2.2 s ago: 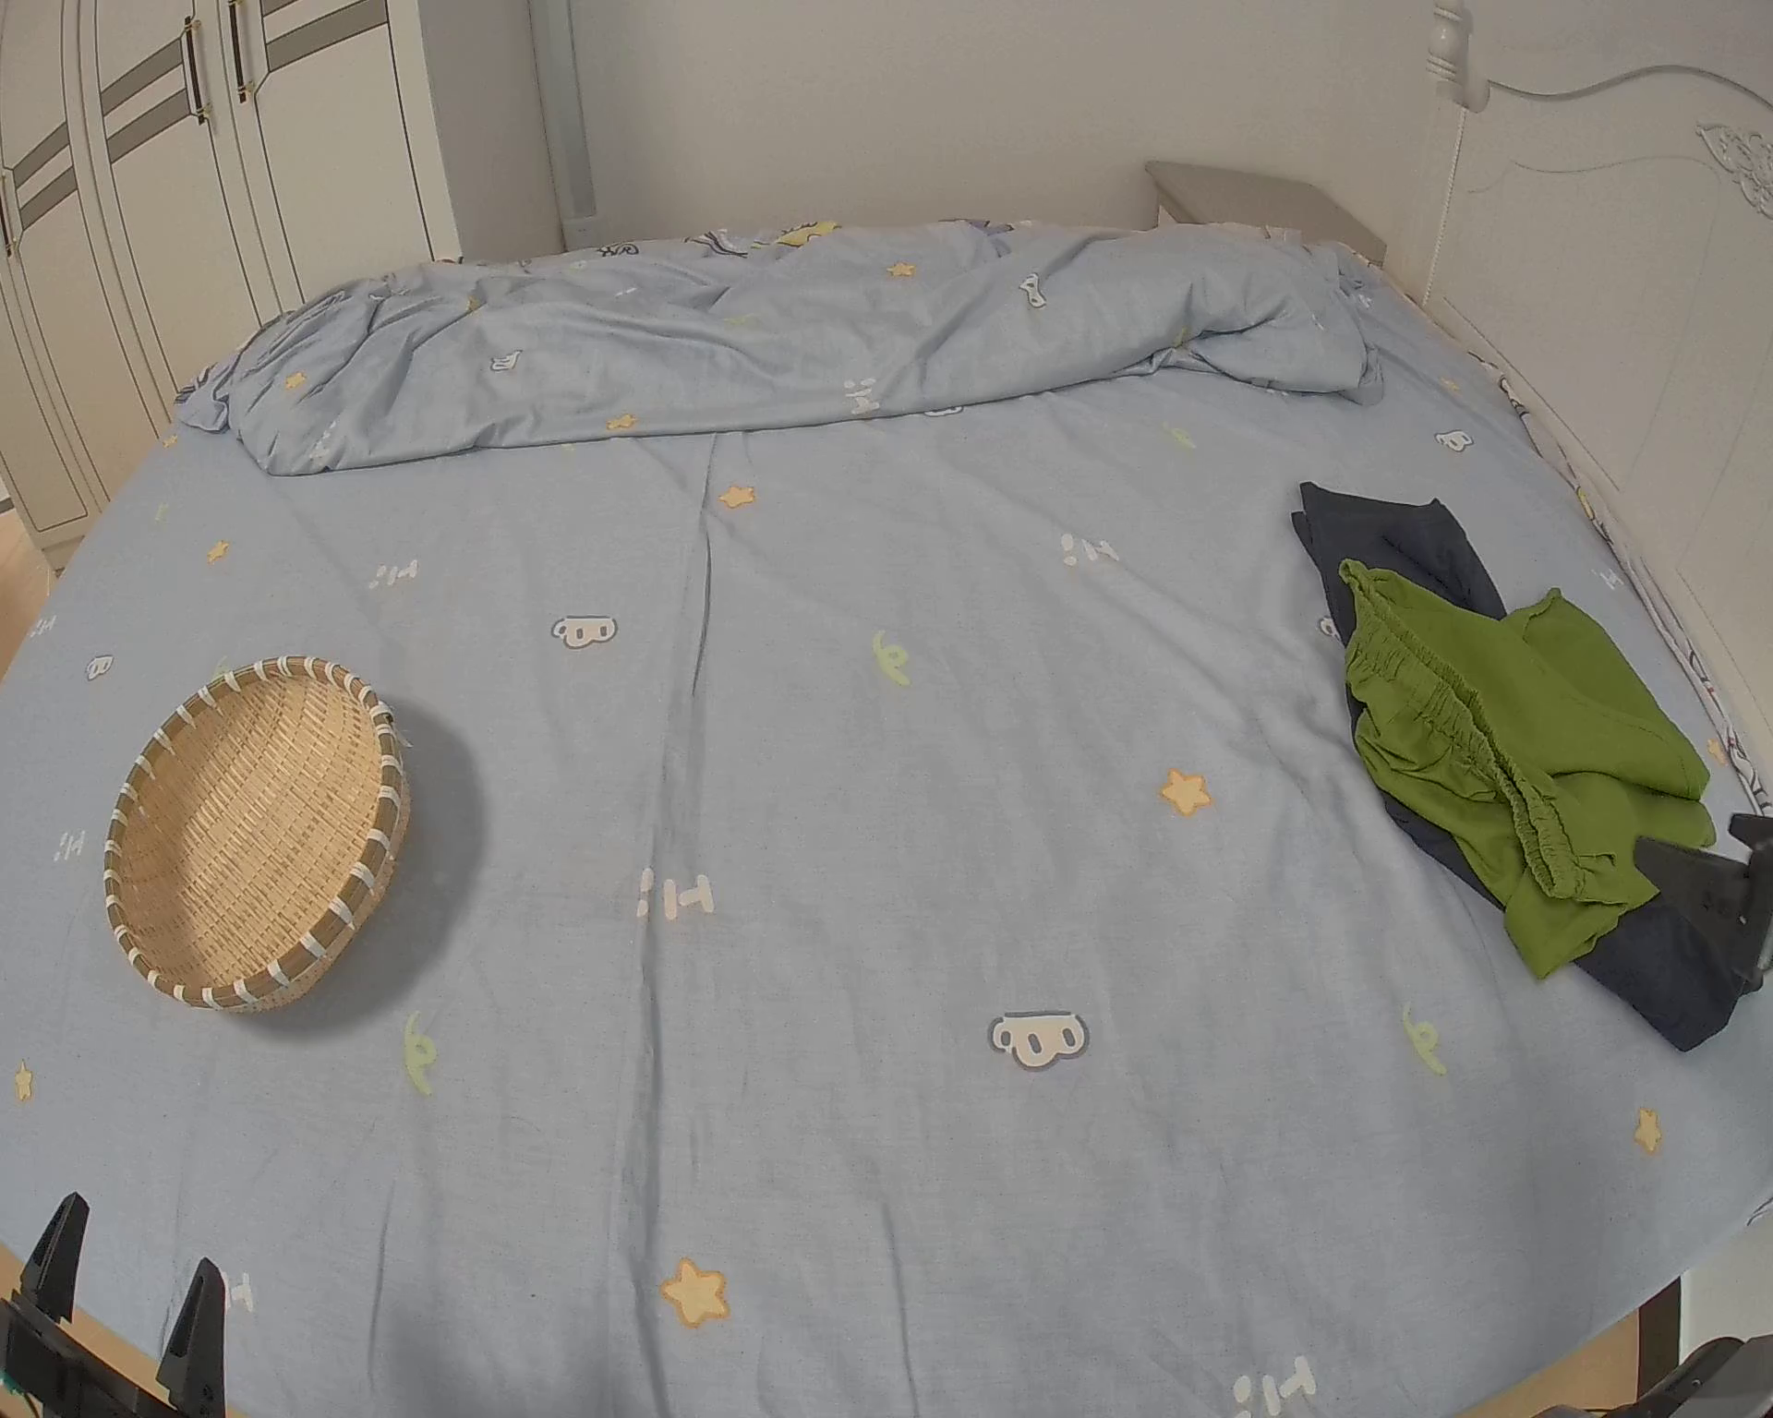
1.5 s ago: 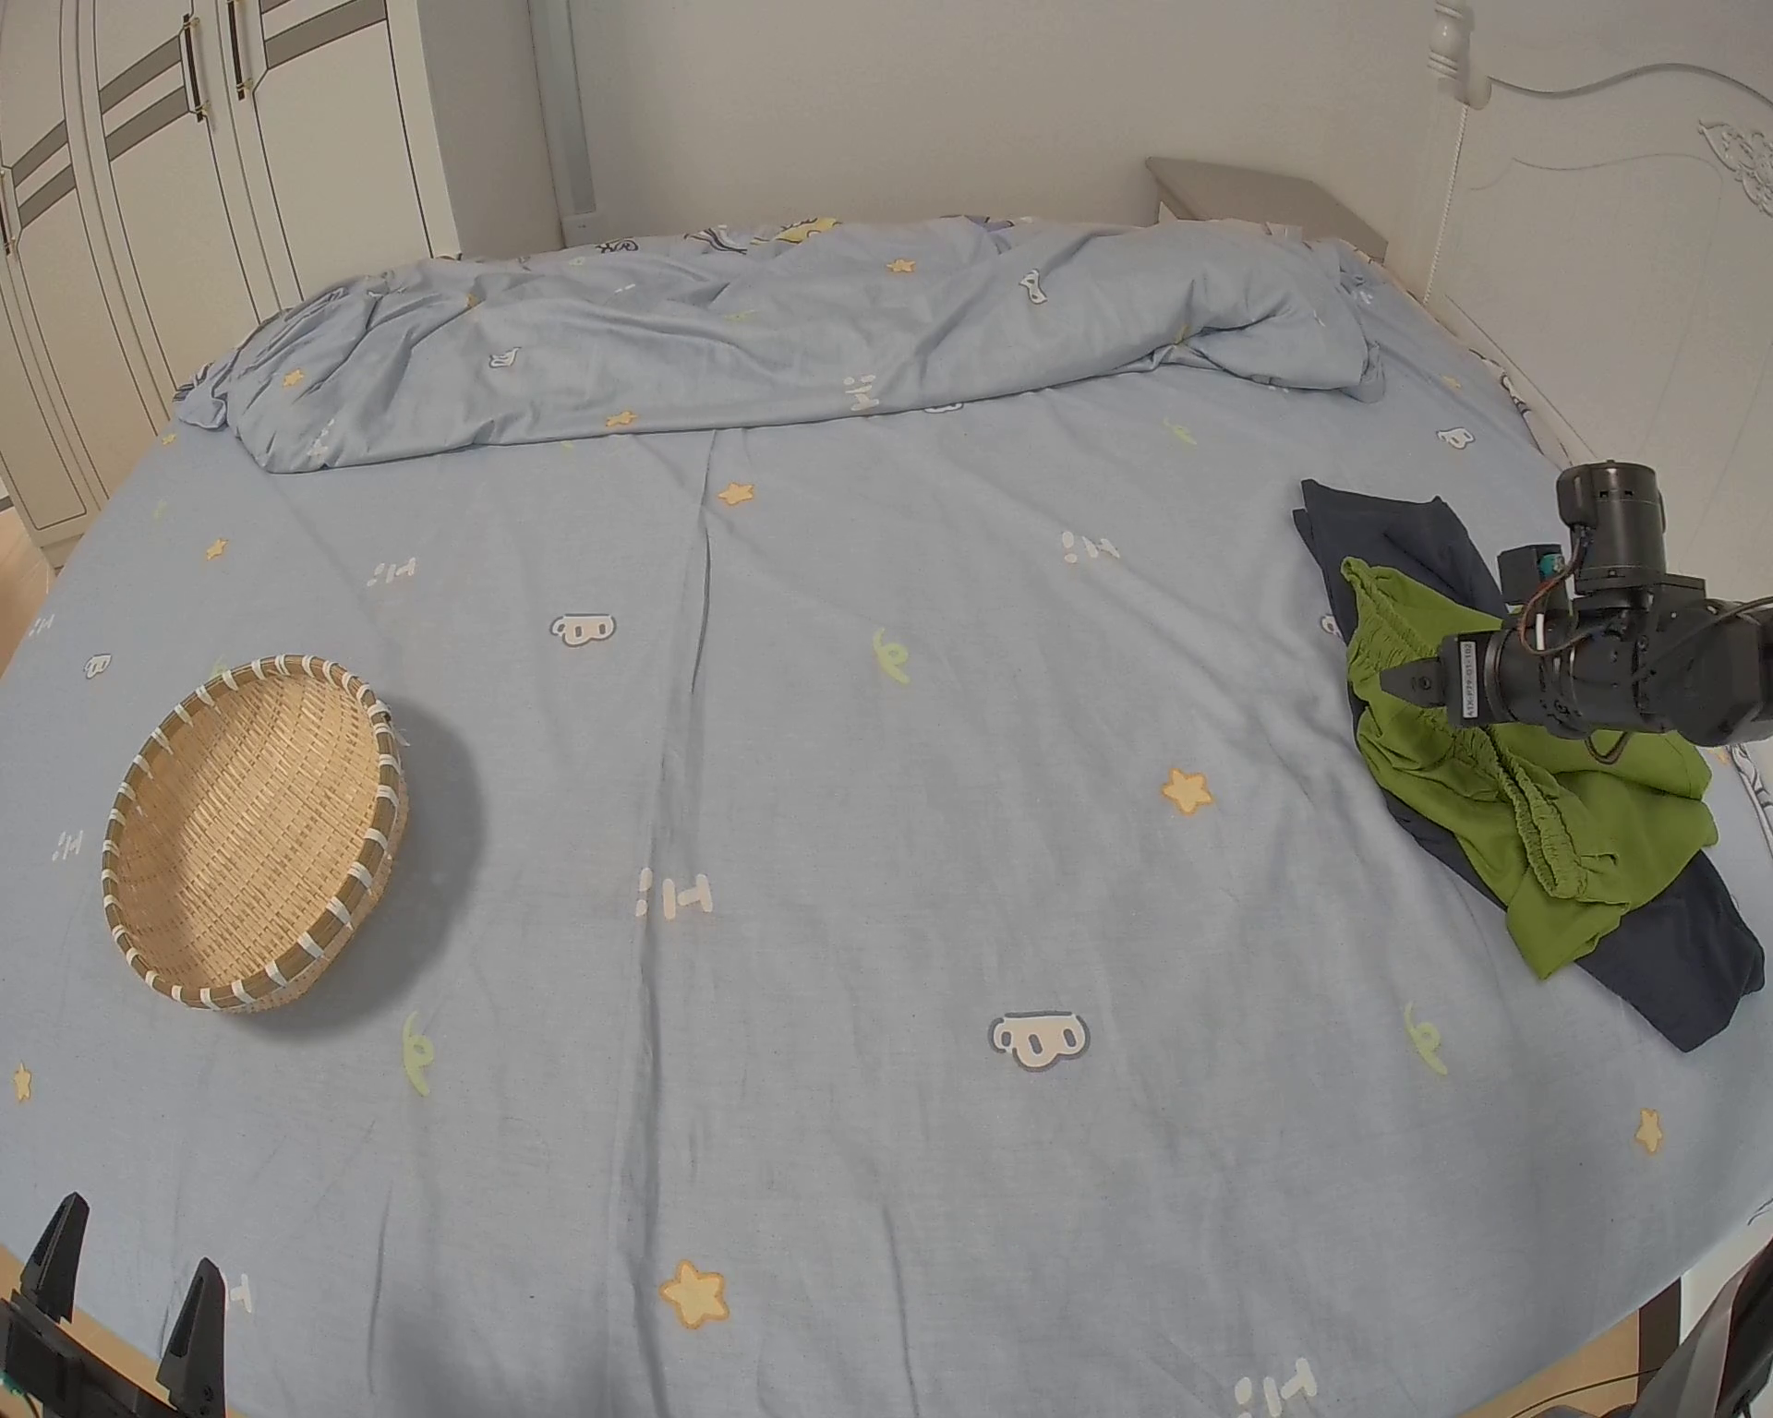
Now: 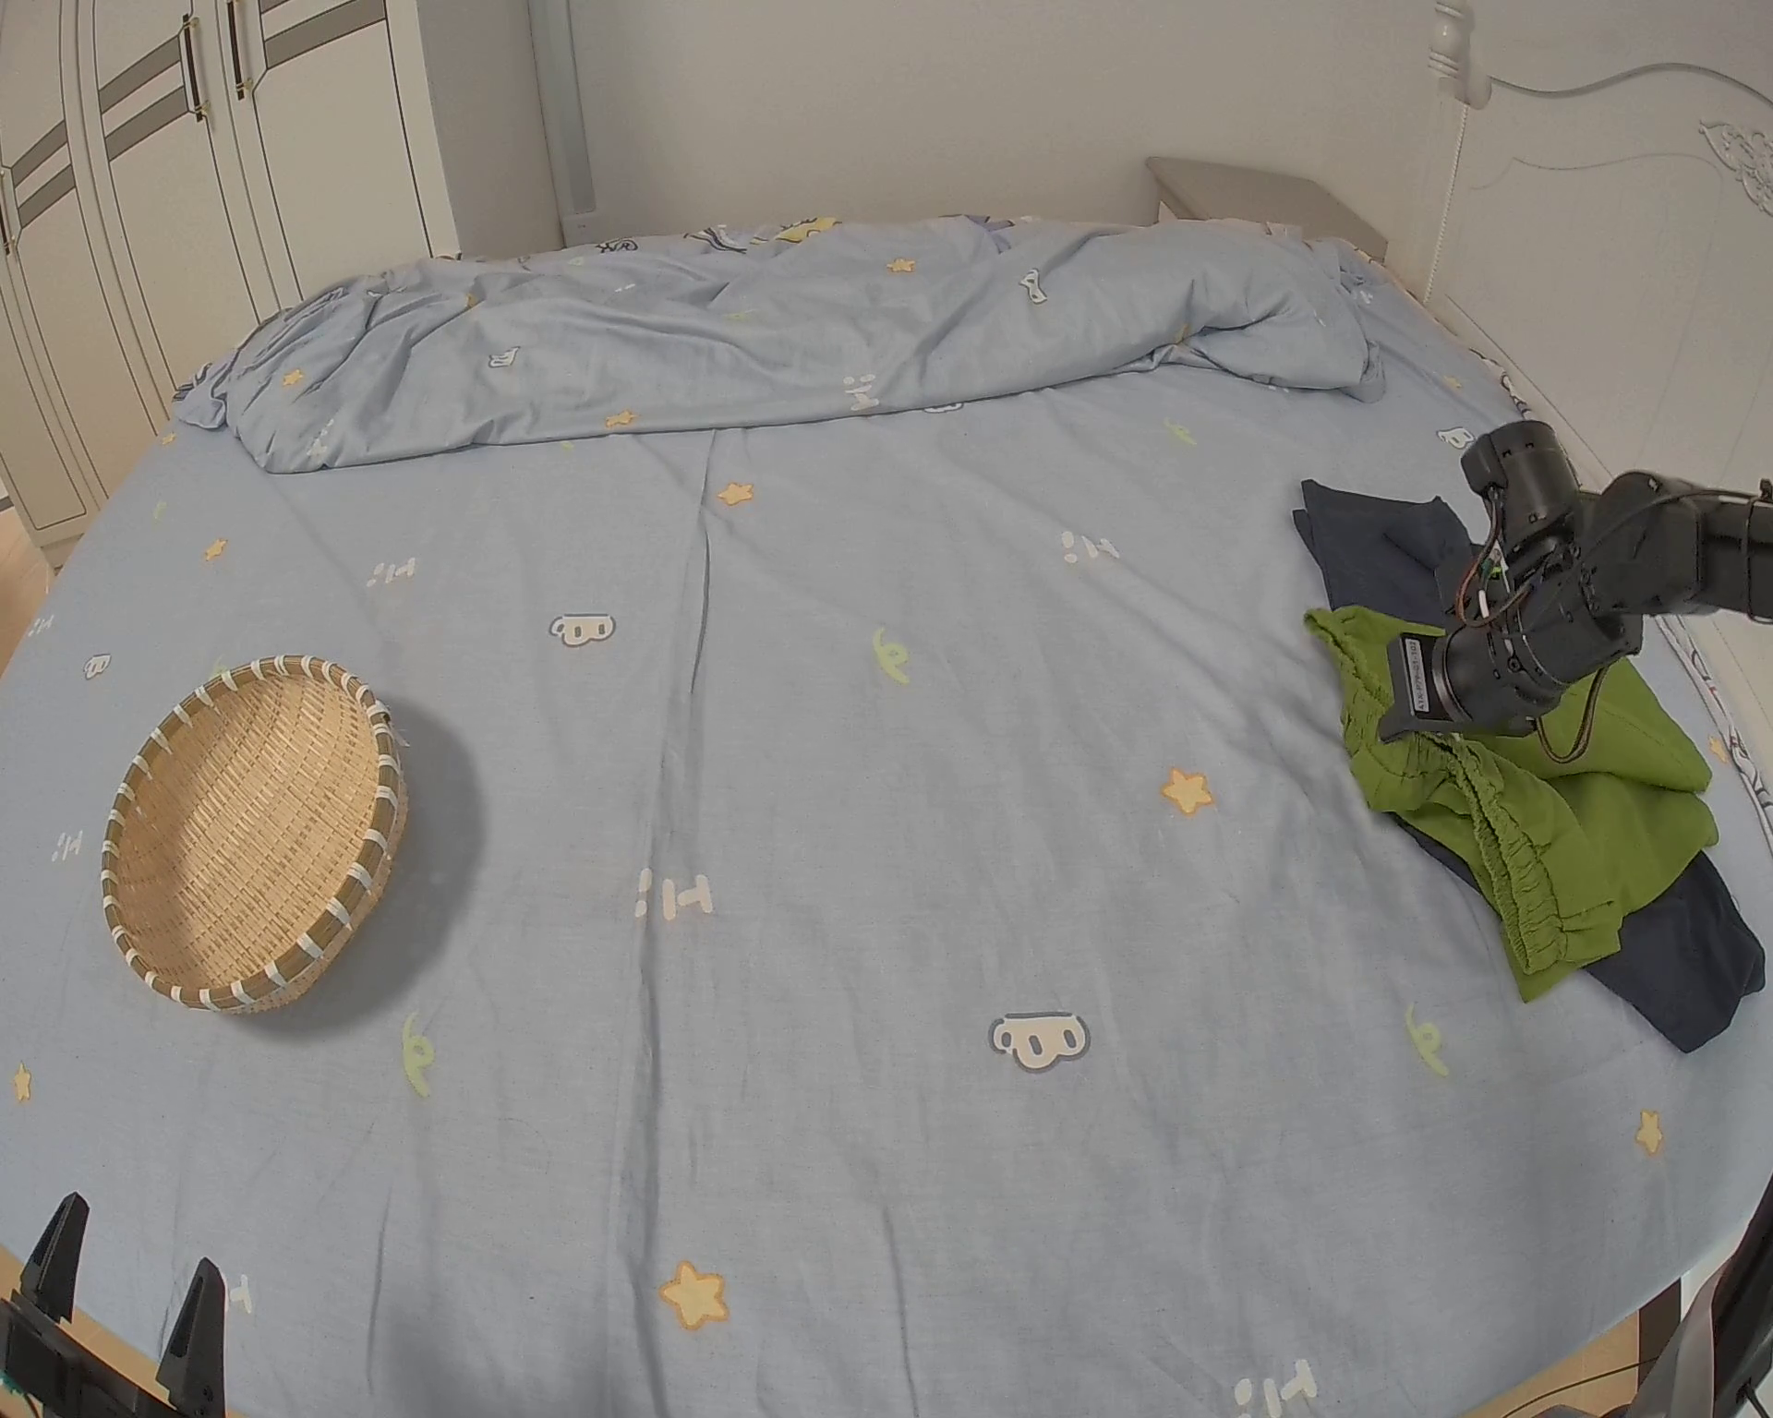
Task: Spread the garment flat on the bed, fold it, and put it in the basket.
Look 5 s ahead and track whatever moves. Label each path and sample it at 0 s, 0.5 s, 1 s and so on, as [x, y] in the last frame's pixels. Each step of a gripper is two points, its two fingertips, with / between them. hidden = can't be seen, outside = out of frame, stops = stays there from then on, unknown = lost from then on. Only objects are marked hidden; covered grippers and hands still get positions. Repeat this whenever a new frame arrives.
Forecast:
green drawstring shorts: [1515, 773] [1352, 848] [1189, 923] [1055, 987] [1040, 1005] [1028, 1019] [1028, 1019] [1028, 1019] [1028, 1019] [1024, 1024] [1020, 1033]
robot's left gripper: [80, 1190]/[204, 1255] [80, 1190]/[204, 1255] [80, 1190]/[204, 1255] [81, 1190]/[206, 1256] [59, 1175]/[167, 1233] [126, 1096]/[185, 1182] [464, 1117]/[591, 1168] [591, 1122]/[719, 1161] [687, 1122]/[811, 1165] [690, 1208]/[813, 1273] [697, 1245]/[809, 1323]
robot's right gripper: [1383, 731]/[1393, 731] [1126, 759]/[1140, 760] [788, 761]/[807, 759] [624, 893]/[820, 839] [762, 908]/[934, 863] [1023, 805]/[1169, 812] [1252, 796]/[1357, 841] [1339, 812]/[1432, 857] [1377, 790]/[1466, 834] stops

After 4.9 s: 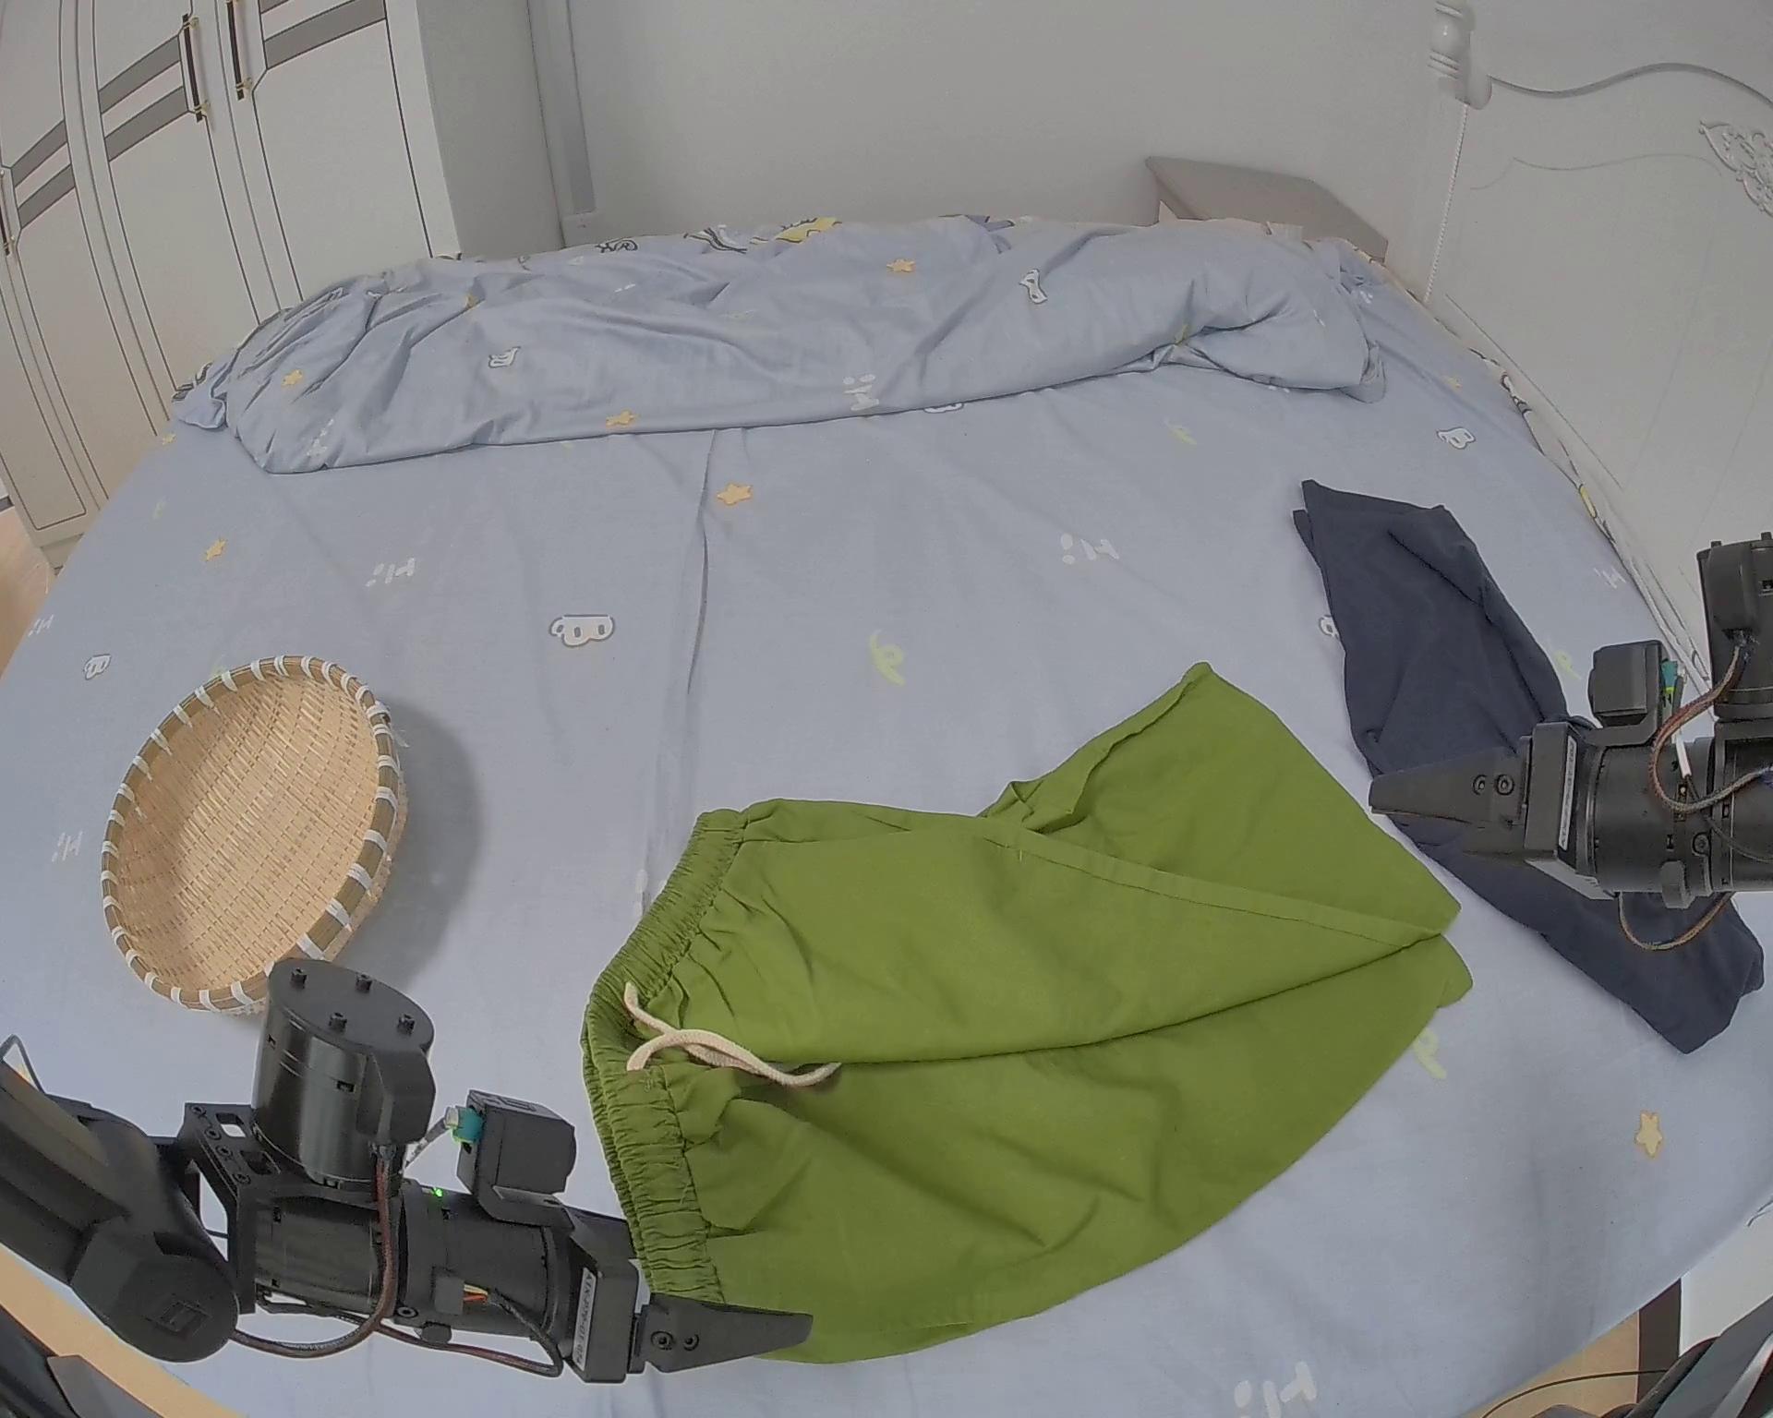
green drawstring shorts: [1019, 1030] [1022, 1041] [994, 1036] [953, 1036] [953, 1030] [953, 1034] [957, 1052] [967, 1093] [977, 1133] [983, 1158] [983, 1158]
robot's left gripper: [690, 1235]/[806, 1311] [733, 1280]/[754, 1294] [600, 1253]/[611, 1256] [500, 1238]/[510, 1239] [502, 1219]/[512, 1220] [510, 1230]/[520, 1231] [510, 1237]/[519, 1238] [490, 1252]/[499, 1252] [464, 1290]/[474, 1291] [433, 1311]/[526, 1333] [403, 1193]/[498, 1198]
robot's right gripper: [1378, 796]/[1467, 839] [1376, 798]/[1465, 841] [1400, 792]/[1472, 853] [1396, 938]/[1462, 981] [1362, 1045]/[1419, 1072] [1345, 1059]/[1402, 1085] [1384, 1063]/[1388, 1066] [1430, 1114]/[1436, 1115] [1440, 1245]/[1447, 1244] [1410, 1258]/[1459, 1249] [1426, 1186]/[1499, 1173]

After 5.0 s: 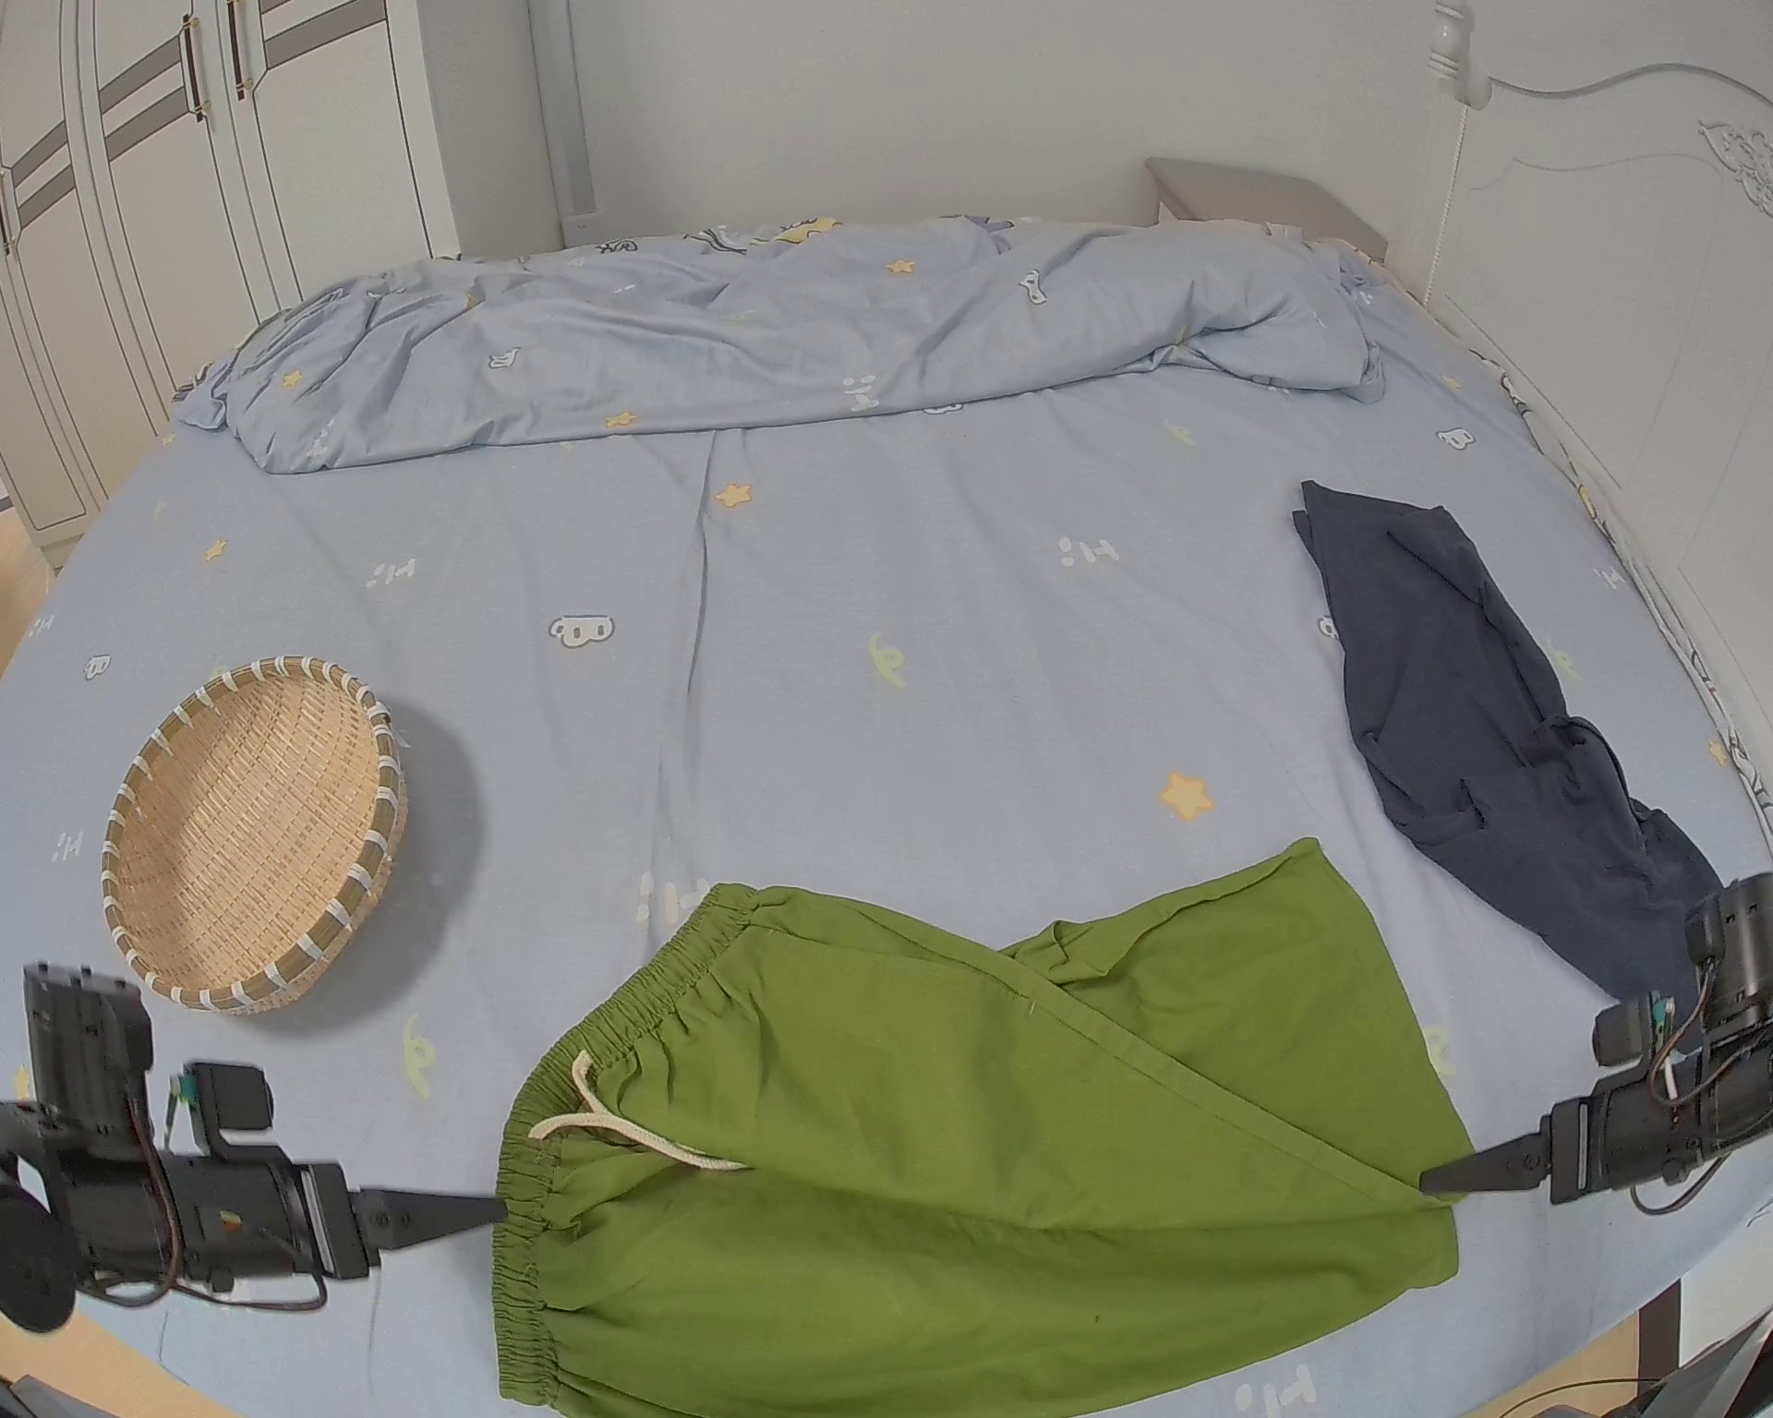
green drawstring shorts: [983, 1158] [983, 1158] [983, 1158] [983, 1158] [983, 1158] [978, 1149] [945, 1122] stops
robot's left gripper: [403, 1193]/[498, 1198] [428, 789]/[523, 745] [651, 852]/[762, 832] [684, 899]/[792, 881] [732, 912]/[747, 909] [696, 876]/[706, 874] [521, 826]/[530, 823] [530, 851]/[539, 848] [551, 875]/[561, 872] stops
robot's right gripper: [1426, 1186]/[1499, 1173] [1467, 913]/[1534, 912] [1456, 876]/[1523, 877] [1437, 901]/[1507, 901] [1424, 912]/[1495, 910] [1425, 885]/[1495, 886] [1410, 802]/[1481, 819] [1392, 947]/[1465, 968] [1365, 975]/[1437, 986] [1396, 992]/[1405, 993] [1429, 947]/[1434, 948]

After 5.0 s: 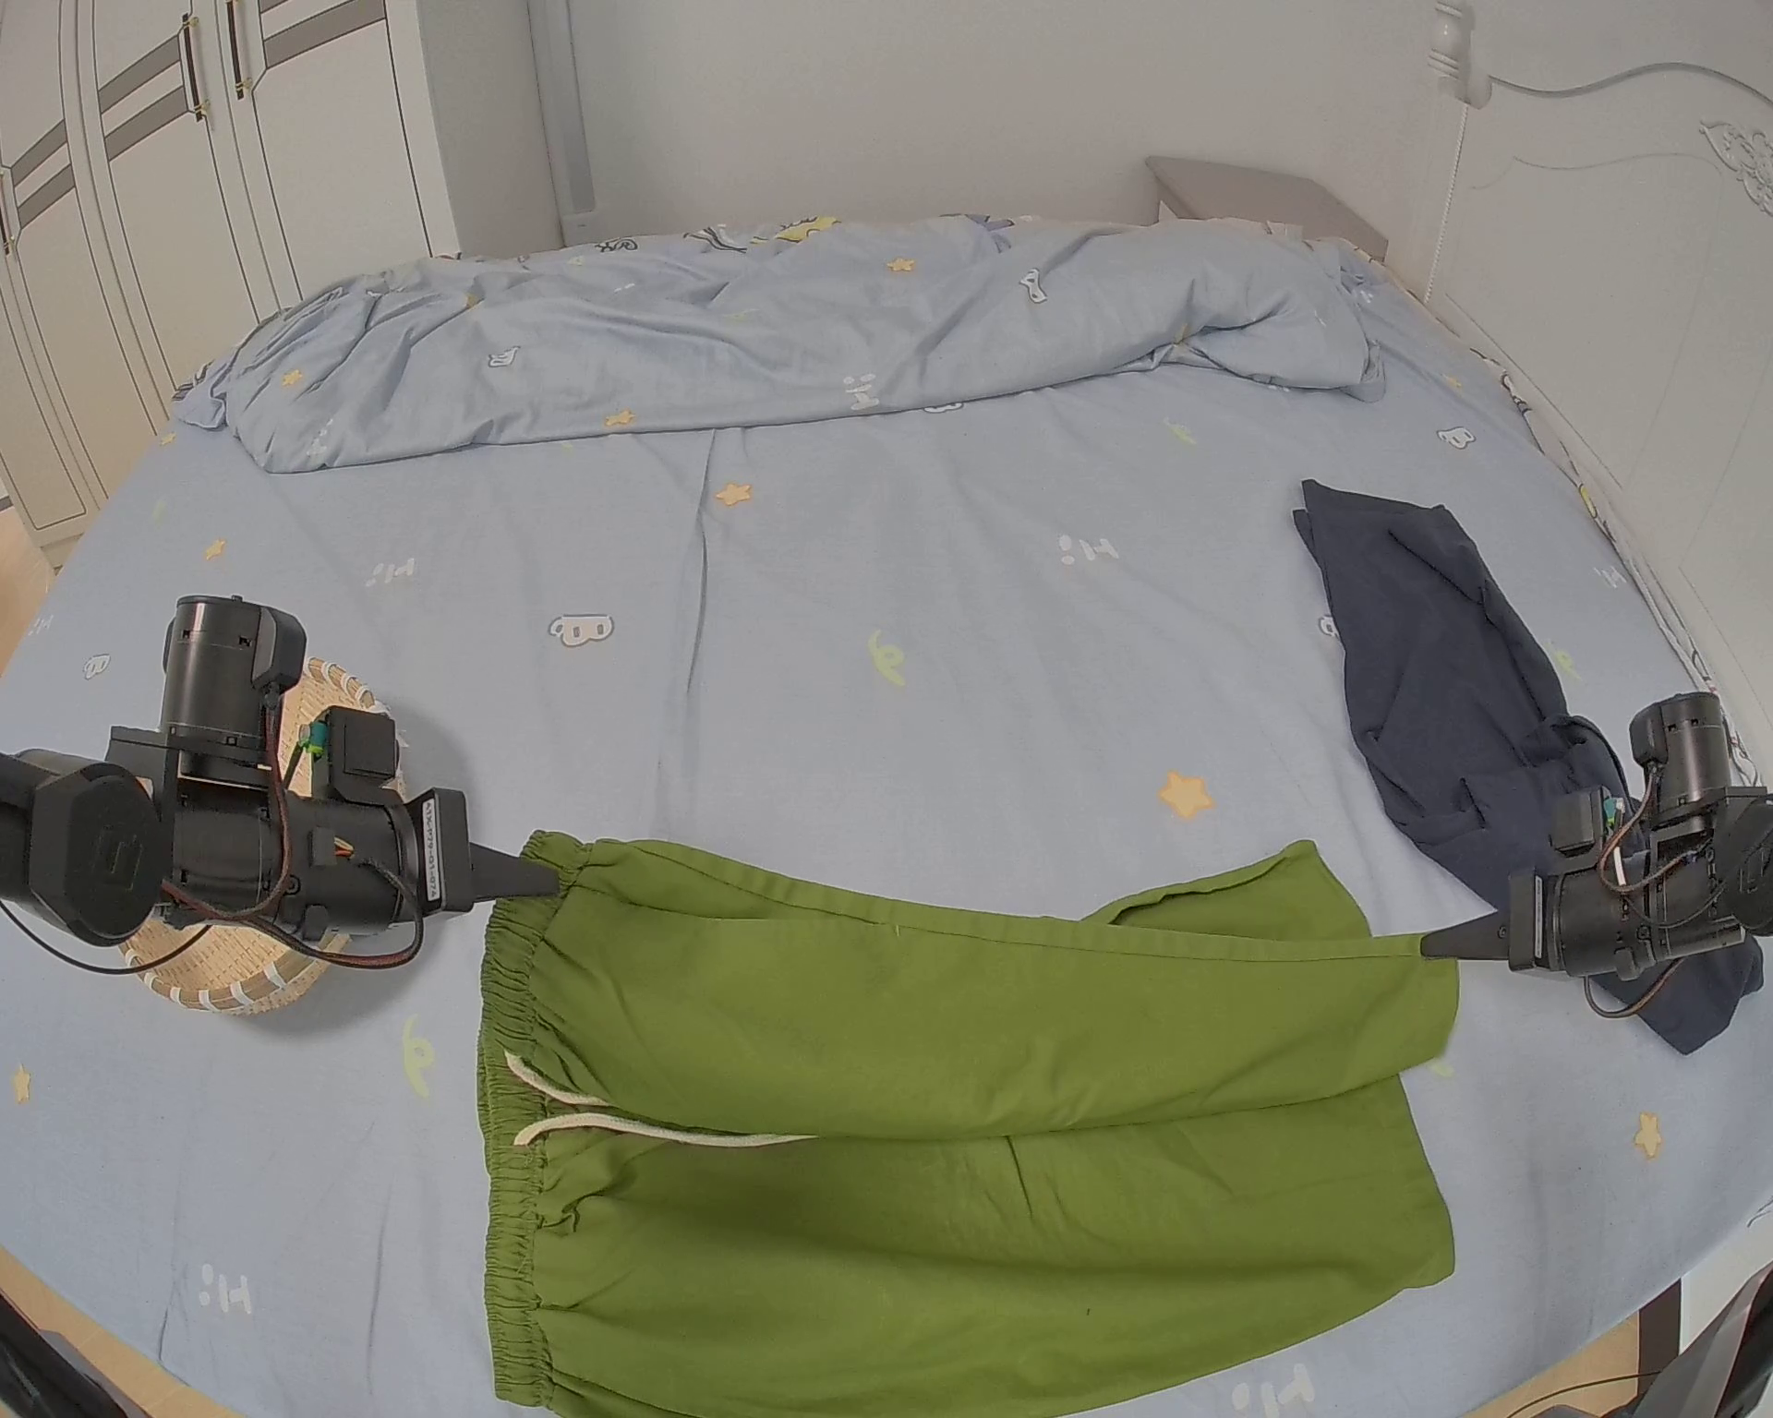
green drawstring shorts: [950, 1133] [945, 1072] [922, 1041] [934, 1041] [939, 1030] [932, 1010] [922, 983] [934, 994] [936, 991] [939, 1005] [939, 1008]
robot's left gripper: [542, 869]/[550, 866] [470, 817]/[479, 813] [424, 789]/[432, 786] [426, 792]/[434, 789] [430, 786]/[438, 783] [442, 751]/[450, 748] [433, 720]/[441, 716] [465, 715]/[473, 711] [470, 714]/[477, 711] [462, 724]/[505, 706] [462, 722]/[559, 698]
robot's right gripper: [1429, 947]/[1434, 948] [1401, 724]/[1409, 724] [1391, 619]/[1401, 619] [1473, 670]/[1482, 669] [1431, 637]/[1440, 638] [1308, 576]/[1317, 577] [1261, 542]/[1270, 543] [1240, 575]/[1248, 575] [1215, 579]/[1224, 579] [1199, 597]/[1230, 598] [1170, 587]/[1281, 594]

